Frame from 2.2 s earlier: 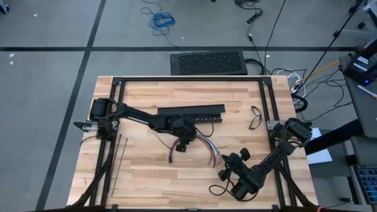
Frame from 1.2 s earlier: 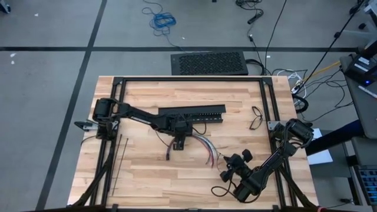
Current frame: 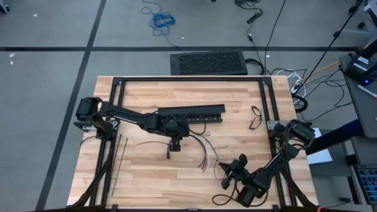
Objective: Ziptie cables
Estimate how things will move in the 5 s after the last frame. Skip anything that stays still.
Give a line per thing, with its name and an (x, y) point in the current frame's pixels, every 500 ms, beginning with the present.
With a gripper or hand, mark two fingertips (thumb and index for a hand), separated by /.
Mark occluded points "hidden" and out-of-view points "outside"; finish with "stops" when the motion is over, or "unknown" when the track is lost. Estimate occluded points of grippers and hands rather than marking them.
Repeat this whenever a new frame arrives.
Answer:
black zip tie: (219, 171) (214, 169) (209, 164) (206, 163) (202, 162) (199, 160) (181, 161) (168, 166) (166, 168) (164, 167) (164, 162)
robot's left gripper: (185, 134)/(185, 134) (187, 137)/(186, 144) (199, 151)/(198, 159) (200, 149)/(199, 156) (200, 150)/(200, 155) (198, 153)/(198, 153) (181, 153)/(181, 153) (165, 159)/(165, 159) (162, 161)/(162, 161) (157, 160)/(157, 160) (158, 156)/(158, 156)
robot's right gripper: (219, 163)/(219, 163) (215, 163)/(215, 163) (210, 153)/(210, 153) (203, 155)/(203, 155) (202, 153)/(202, 153) (202, 154)/(202, 153) (201, 156)/(202, 149) (185, 144)/(183, 138) (178, 144)/(175, 140) (175, 142)/(174, 140) (176, 137)/(176, 137)

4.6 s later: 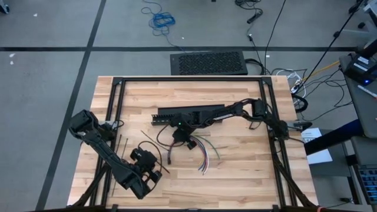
black zip tie: (156, 143) (155, 144) (155, 146) (158, 148) (162, 145) (166, 142) (168, 140) (168, 139) stops
black zip tie: (163, 167) (164, 161) (167, 155) (174, 148) (176, 146) (177, 143) stops
robot's left gripper: (157, 159)/(157, 159) (159, 154)/(159, 154) (163, 145)/(163, 145) (169, 142)/(169, 142) (170, 141)/(170, 141) (172, 136)/(172, 136) (174, 136)/(176, 137) (169, 153)/(173, 159) (168, 163)/(172, 167) (166, 150)/(171, 153) (171, 151)/(172, 152)
robot's right gripper: (176, 142)/(175, 141) (174, 137)/(174, 137) (175, 153)/(175, 153) (182, 151)/(179, 144) (191, 163)/(188, 157) (184, 164)/(180, 159) (189, 162)/(185, 157) (192, 146)/(190, 140) (187, 144)/(186, 138) stops

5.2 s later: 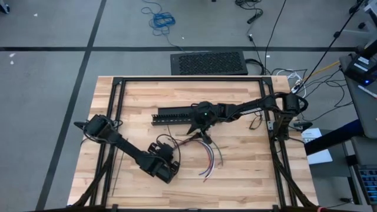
multicolored cable bundle: (194, 150) (194, 150) (194, 150) (194, 150) (195, 152) (196, 154) (197, 157) (193, 157) (190, 158) stops
black zip tie: (171, 137) (171, 137) (171, 137) (171, 138) (170, 140) (169, 143) (168, 147) (163, 149) (160, 151) (163, 154) (165, 154)
black zip tie: (177, 143) (177, 142) (179, 146) (181, 150) (182, 149) (183, 147) (185, 144) (184, 145) (184, 147) (183, 150) (184, 152)
robot's left gripper: (170, 153)/(171, 154) (170, 153)/(171, 154) (170, 154)/(171, 155) (170, 153)/(171, 155) (170, 154)/(171, 155) (171, 155)/(173, 156) (172, 162)/(173, 163) (167, 164)/(168, 165) (160, 169)/(162, 170) (167, 159)/(173, 163) (179, 151)/(185, 155)
robot's right gripper: (189, 140)/(187, 135) (184, 141)/(182, 137) (179, 140)/(178, 135) (181, 150)/(179, 145) (180, 146)/(178, 142) (181, 145)/(181, 145) (188, 136)/(188, 136) (192, 136)/(192, 136) (194, 137)/(194, 137) (191, 155)/(191, 151) (192, 153)/(191, 147)

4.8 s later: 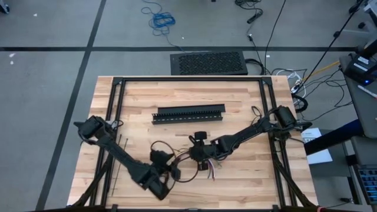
gloved human hand: outside outside outside outside (39, 179)/(44, 185) (52, 111)/(56, 120) (68, 52)/(69, 61) (77, 39)/(75, 48) outside outside outside
robot's left gripper: (175, 154)/(181, 158) (178, 154)/(184, 158) (172, 152)/(178, 153) (173, 149)/(179, 150) (179, 144)/(185, 145) (176, 143)/(182, 145) (168, 139)/(174, 143) (161, 137)/(168, 141) stops
robot's right gripper: (191, 154)/(191, 149) (193, 148)/(193, 142) (199, 142)/(199, 139) (203, 141)/(203, 138) (204, 141)/(204, 138) (199, 137)/(199, 134) (187, 136)/(187, 133) (186, 137)/(186, 135) (185, 138)/(185, 136) (185, 140)/(185, 137) (181, 141)/(181, 140)

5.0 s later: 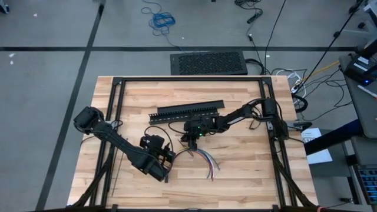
black zip tie: (163, 153) (163, 153) (163, 153) (163, 153) (163, 153) (160, 151) (157, 147) (157, 144) stops
black zip tie: (187, 149) (188, 149) (188, 150) (189, 150) (189, 147) (188, 144) (187, 142) (190, 146) (193, 150) stops
robot's left gripper: (163, 139)/(170, 143) (163, 141)/(169, 144) (164, 143)/(170, 146) (164, 144)/(170, 148) (166, 145)/(172, 149) (173, 139)/(179, 143) (174, 144)/(177, 147) (188, 144)/(190, 148) (196, 149)/(198, 154) (198, 147)/(200, 151) (200, 149)/(201, 150)
robot's right gripper: (181, 141)/(181, 140) (182, 144)/(182, 140) (177, 146)/(176, 142) (177, 148)/(176, 145) (177, 143)/(177, 143) (174, 129)/(174, 129) (185, 139)/(185, 139) (191, 150)/(191, 150) (193, 154)/(193, 154) stops

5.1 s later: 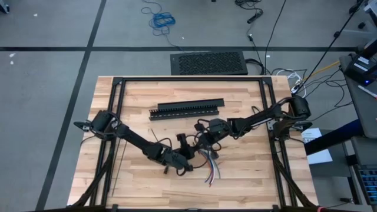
robot's right gripper: (191, 149)/(191, 148) (190, 134)/(190, 134) (199, 148)/(198, 143) (195, 150)/(194, 146) (194, 146)/(194, 146) (193, 142)/(193, 142) (197, 145)/(196, 142) (193, 147)/(192, 143) (193, 143)/(193, 143) stops

